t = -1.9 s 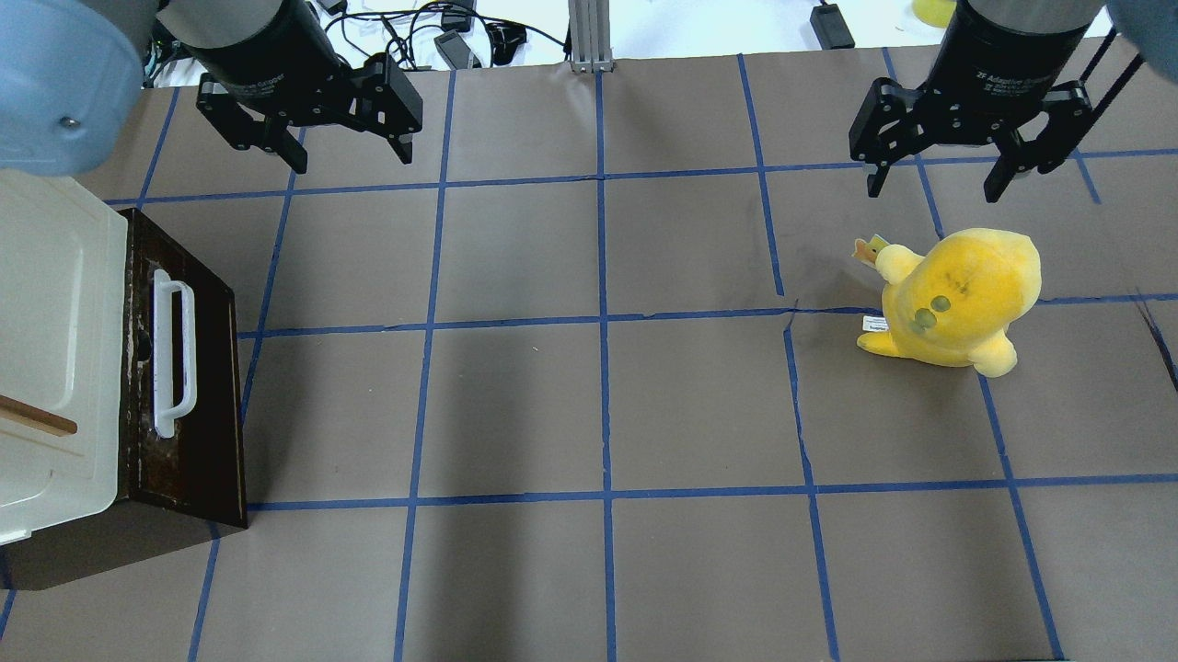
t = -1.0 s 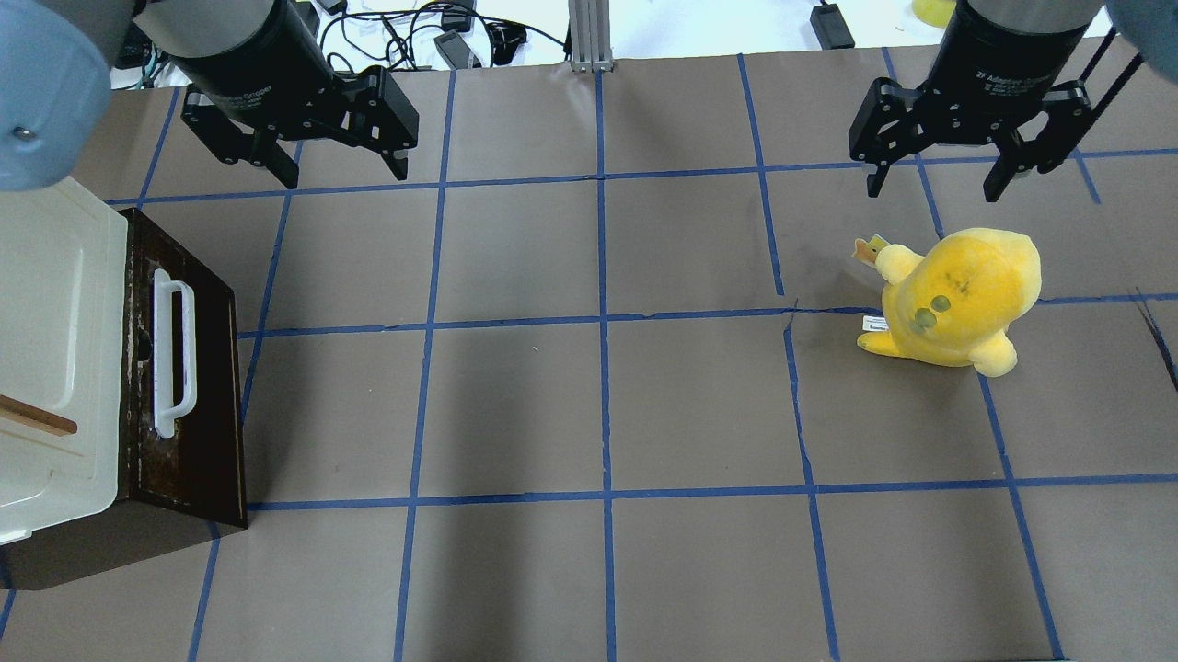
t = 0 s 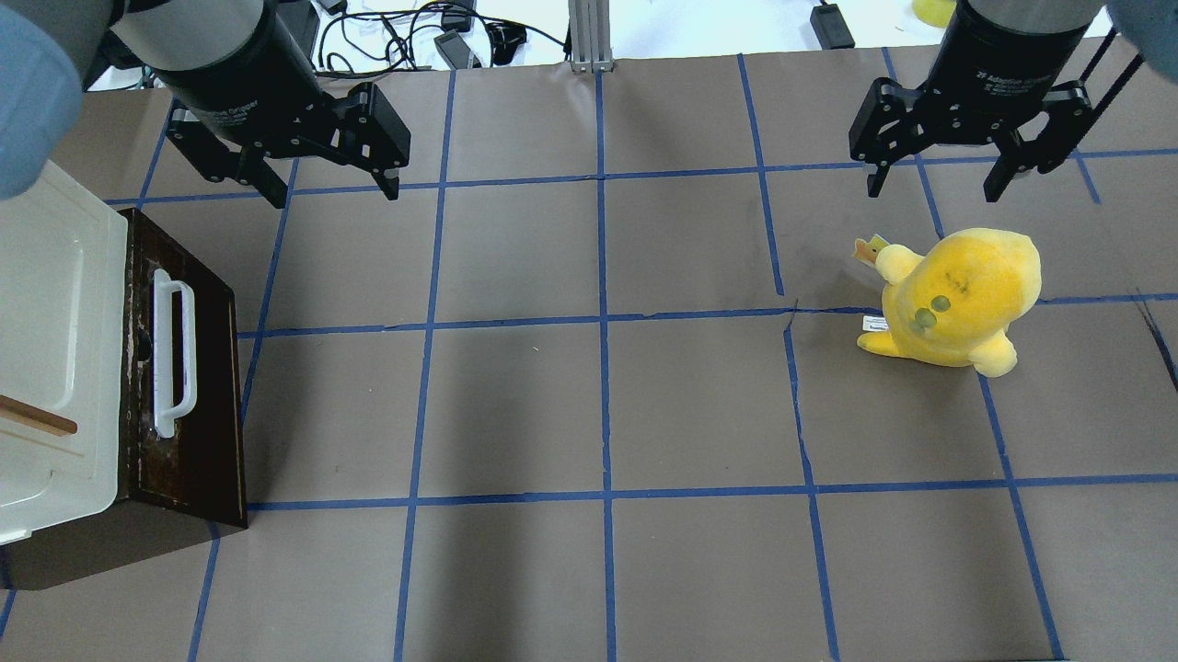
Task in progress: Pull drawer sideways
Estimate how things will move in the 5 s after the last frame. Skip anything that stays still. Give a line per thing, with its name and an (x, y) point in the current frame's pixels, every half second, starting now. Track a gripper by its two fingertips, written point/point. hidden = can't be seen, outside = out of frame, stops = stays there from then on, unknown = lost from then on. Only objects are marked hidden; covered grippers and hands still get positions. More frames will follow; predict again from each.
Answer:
robot's left gripper: (289, 200)/(391, 190) (293, 211)/(394, 200) (303, 244)/(399, 237) (301, 290)/(393, 299) (283, 356)/(364, 380) (254, 375)/(326, 408) (222, 345)/(276, 395) (187, 329)/(236, 384) (152, 328)/(202, 384) (146, 337)/(188, 384) (154, 345)/(184, 378)

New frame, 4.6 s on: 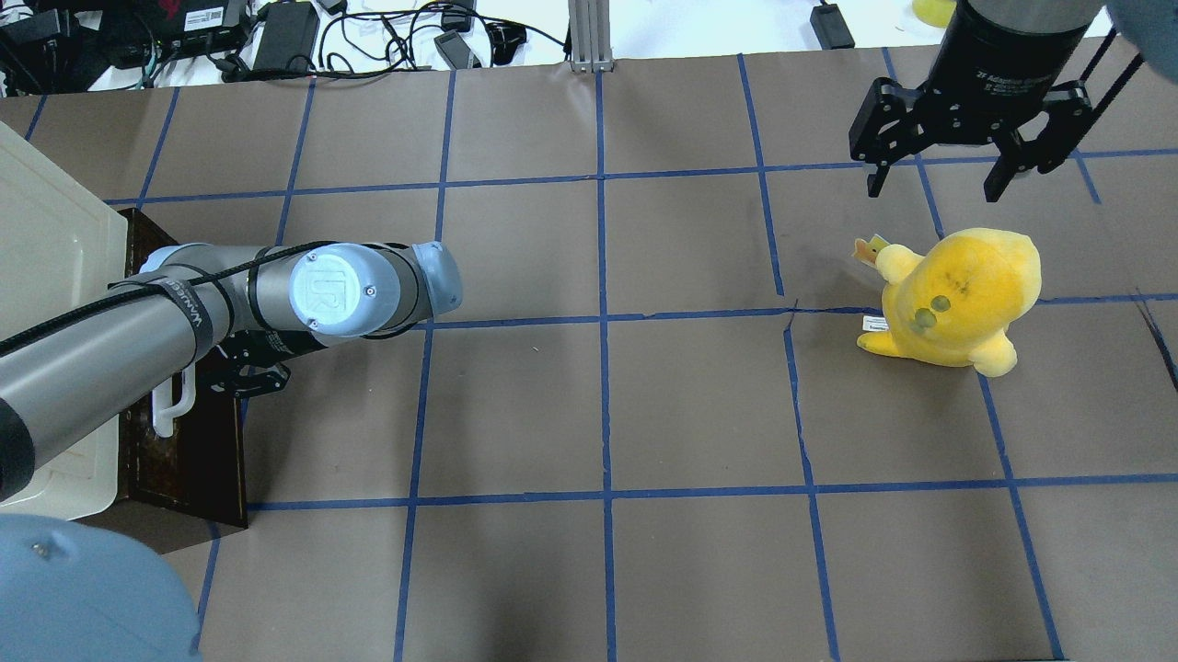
brown wooden drawer with white handle: (105, 371) (105, 371) (105, 371) (107, 371) (115, 368) (130, 364) (149, 360) (152, 360) (163, 357) (178, 357) (190, 357)
robot's left gripper: (148, 340)/(186, 383) (156, 345)/(185, 377) (163, 350)/(190, 376) (165, 347)/(187, 367) (168, 351)/(183, 365) (194, 335)/(209, 349) (214, 329)/(228, 343) (218, 327)/(232, 341) (231, 320)/(245, 334) (247, 319)/(260, 333) (261, 319)/(273, 334)

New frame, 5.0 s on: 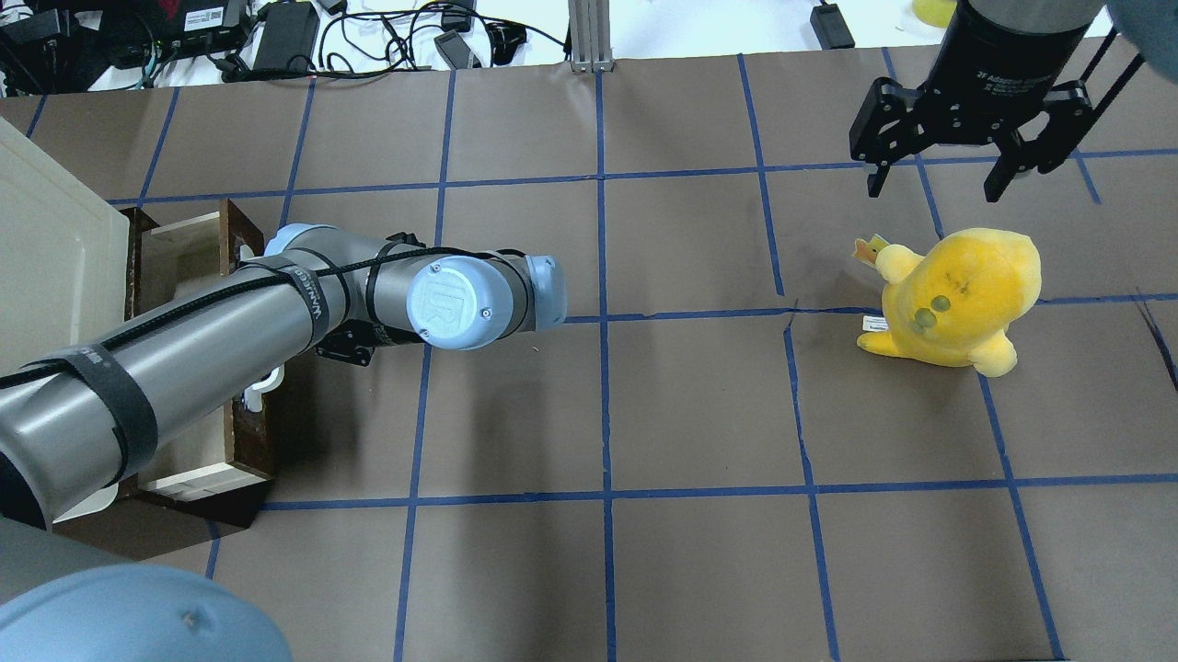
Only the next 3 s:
robot's left gripper: (261, 319)/(273, 334) (270, 320)/(281, 335) (272, 321)/(283, 336) (269, 315)/(297, 345) (295, 279)/(365, 320) (322, 272)/(420, 294) (307, 247)/(414, 242)

